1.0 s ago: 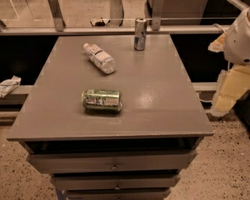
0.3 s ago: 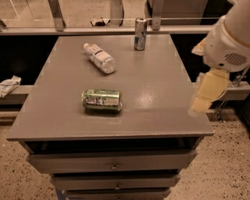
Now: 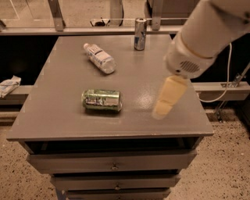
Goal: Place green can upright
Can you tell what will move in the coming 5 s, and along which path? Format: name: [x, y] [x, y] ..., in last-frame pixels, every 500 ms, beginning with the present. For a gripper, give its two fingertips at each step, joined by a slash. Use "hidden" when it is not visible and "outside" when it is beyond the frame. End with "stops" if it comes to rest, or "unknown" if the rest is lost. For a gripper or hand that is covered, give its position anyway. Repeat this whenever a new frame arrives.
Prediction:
green can: [102, 100] [102, 100] [102, 100] [102, 100] [102, 101] [102, 101] [100, 92] [99, 82] [98, 80] [97, 78] [86, 78]
robot gripper: [157, 117]/[166, 59] [122, 119]/[132, 66] [103, 121]/[113, 71] [91, 122]/[104, 74] [84, 124]/[96, 80] [84, 118]/[92, 90] [83, 103]/[89, 82] [81, 90]/[87, 69] [77, 83]/[86, 63] [75, 80]/[84, 61] [65, 79]/[75, 59]

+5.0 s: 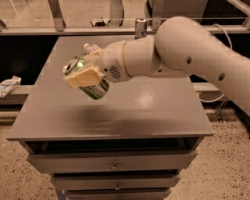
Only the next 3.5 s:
green can: [86, 78] [74, 79] [67, 85] [66, 88] [67, 90] [70, 94] [72, 96] [73, 94]
robot gripper: [65, 79]/[75, 59] [52, 79]/[64, 60] [46, 82]/[58, 64] [47, 85]/[59, 68] [49, 87]/[62, 71] [53, 91]/[67, 75] [56, 93]/[71, 78] [64, 107]/[96, 75]

